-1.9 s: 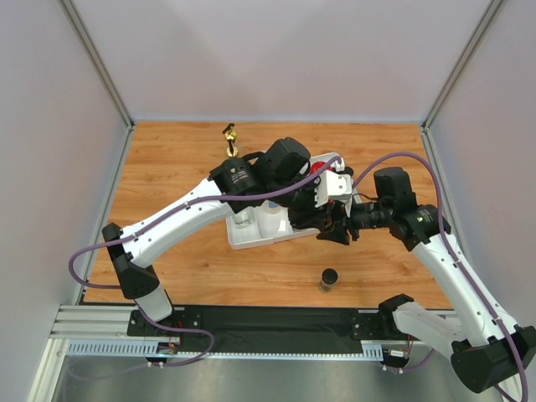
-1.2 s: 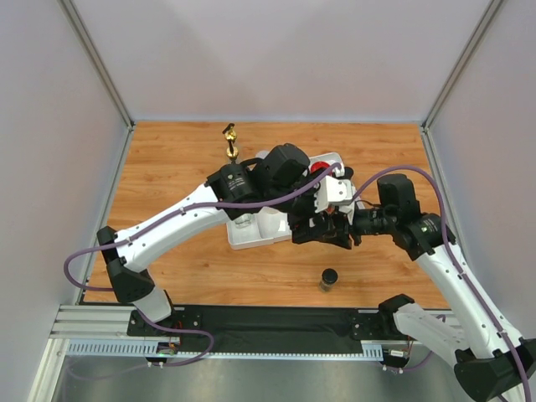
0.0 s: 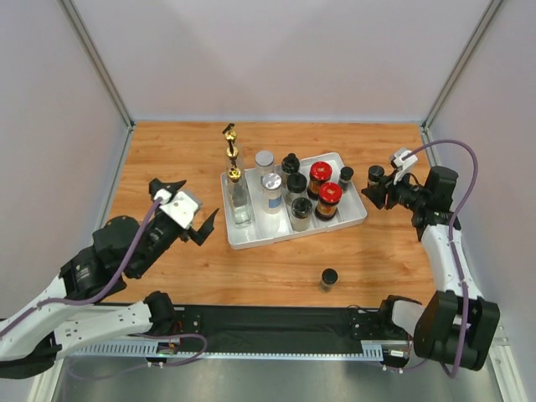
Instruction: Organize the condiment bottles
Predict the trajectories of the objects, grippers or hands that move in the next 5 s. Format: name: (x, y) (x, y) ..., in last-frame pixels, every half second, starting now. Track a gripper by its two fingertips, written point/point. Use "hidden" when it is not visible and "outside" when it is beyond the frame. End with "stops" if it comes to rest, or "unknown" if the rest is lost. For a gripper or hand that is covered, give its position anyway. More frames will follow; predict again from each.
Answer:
small black-capped spice jar: (374, 181) (360, 183) (355, 186) (353, 188) (352, 187) (350, 185) (348, 183) (351, 191) (355, 196) (349, 195) (347, 191)
robot's left gripper: (188, 182)/(219, 208) (156, 200)/(190, 217) (158, 203)/(192, 217) stops
robot's right gripper: (362, 189)/(370, 183) (351, 188)/(358, 183) (345, 193)/(351, 187) (343, 194)/(349, 189) (342, 193)/(348, 188) (341, 192)/(347, 187) (342, 191)/(347, 184) (343, 201)/(347, 194) (350, 207)/(354, 199) (344, 204)/(348, 195) (344, 198)/(347, 190)

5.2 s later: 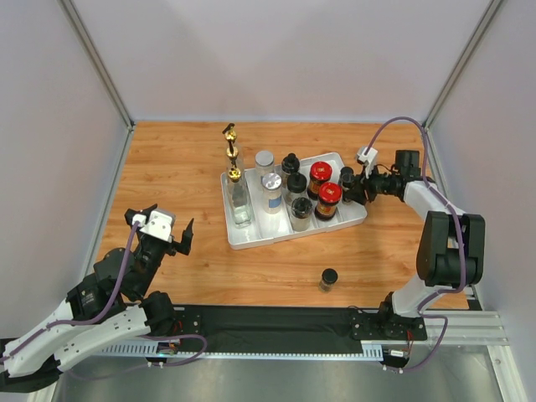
small black-capped spice jar: (347, 188) (346, 192) (347, 194) (347, 195) (348, 196) (348, 197) (348, 192) (349, 187) (357, 190) (355, 197) (355, 203)
robot's left gripper: (159, 204)/(193, 217) (159, 204)/(193, 217) (158, 204)/(193, 217) (158, 204)/(193, 217) (158, 204)/(193, 217) (158, 204)/(193, 217) (158, 204)/(192, 217) (158, 204)/(193, 217) (159, 205)/(193, 217) (160, 205)/(195, 217) (180, 203)/(212, 220)
robot's right gripper: (344, 194)/(349, 186) (341, 194)/(347, 186) (346, 193)/(352, 186) (344, 199)/(351, 191) (340, 200)/(349, 192) (342, 199)/(348, 193) (345, 196)/(351, 190) (347, 189)/(353, 184) (354, 196)/(358, 189) (351, 212)/(352, 204) (355, 210)/(357, 201)

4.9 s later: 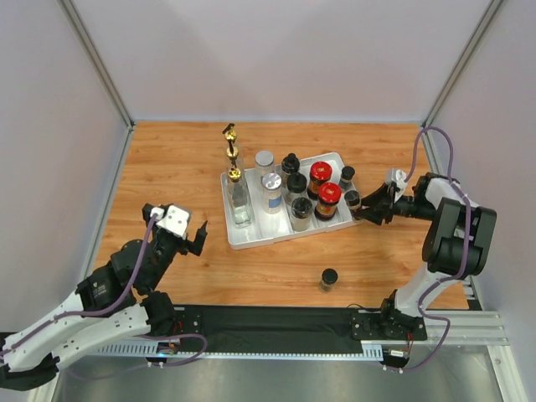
small black-capped spice jar: (354, 204) (362, 194) (361, 198) (360, 202) (360, 199) (358, 198) (355, 199) (352, 199) stops
robot's left gripper: (175, 204)/(207, 220) (257, 187)/(283, 210) (331, 180)/(355, 192) (348, 181)/(369, 188) (349, 187)/(370, 193) (347, 186)/(369, 193) (342, 181)/(364, 187) (344, 181)/(359, 185) (348, 182)/(360, 185) (351, 182)/(363, 185) (353, 185)/(365, 188)
robot's right gripper: (354, 211)/(355, 203) (361, 201)/(364, 190) (366, 190)/(370, 179) (358, 203)/(361, 193) (355, 194)/(360, 185) (354, 194)/(358, 185) (351, 197)/(355, 188) (347, 199)/(351, 190) (348, 200)/(352, 191) stops

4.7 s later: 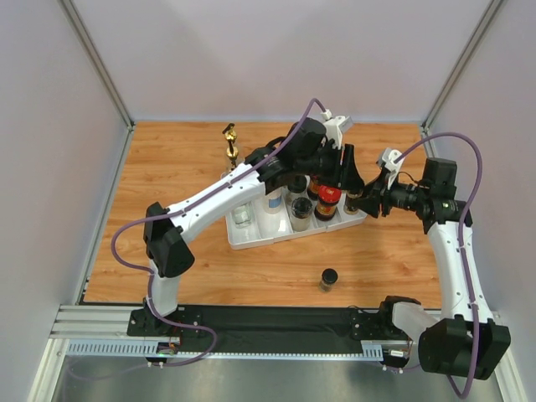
small black-capped spice jar: (353, 200) (349, 203) (346, 206) (349, 199) (352, 193) (352, 191) (351, 191) (348, 191) (345, 190) (345, 193) (346, 197)
robot's left gripper: (353, 183)/(364, 186) (356, 187)/(367, 190) (349, 180)/(369, 186) (308, 155)/(329, 165) (236, 177)/(259, 191) (208, 183)/(233, 194) (206, 185)/(231, 195) (205, 186)/(230, 196) stops
robot's right gripper: (349, 201)/(353, 192) (344, 208)/(348, 200) (343, 210)/(346, 201) (351, 204)/(356, 196) (353, 197)/(356, 189) (350, 195)/(352, 187) (350, 197)/(351, 188) (347, 197)/(348, 189) (345, 195)/(346, 187) (345, 197)/(347, 188) (348, 198)/(352, 183)

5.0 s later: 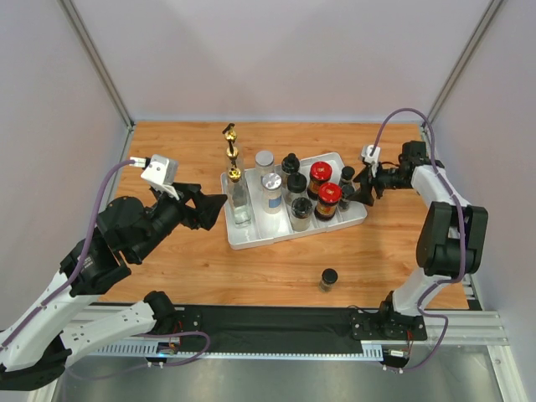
small black-capped spice jar: (328, 280) (328, 280) (328, 280) (328, 280) (328, 280) (329, 273) (360, 228) (362, 212) (360, 206) stops
robot's left gripper: (201, 185)/(227, 195) (185, 191)/(218, 202) (160, 199)/(194, 204) (164, 210)/(196, 215) stops
robot's right gripper: (349, 197)/(353, 181) (357, 222)/(361, 193) (352, 267)/(349, 235) (338, 281)/(332, 249) (331, 290)/(321, 263) (328, 279)/(325, 266) (356, 228)/(362, 218) (361, 205)/(369, 197) (359, 199)/(367, 193) (355, 204)/(363, 197) (352, 209)/(372, 191)

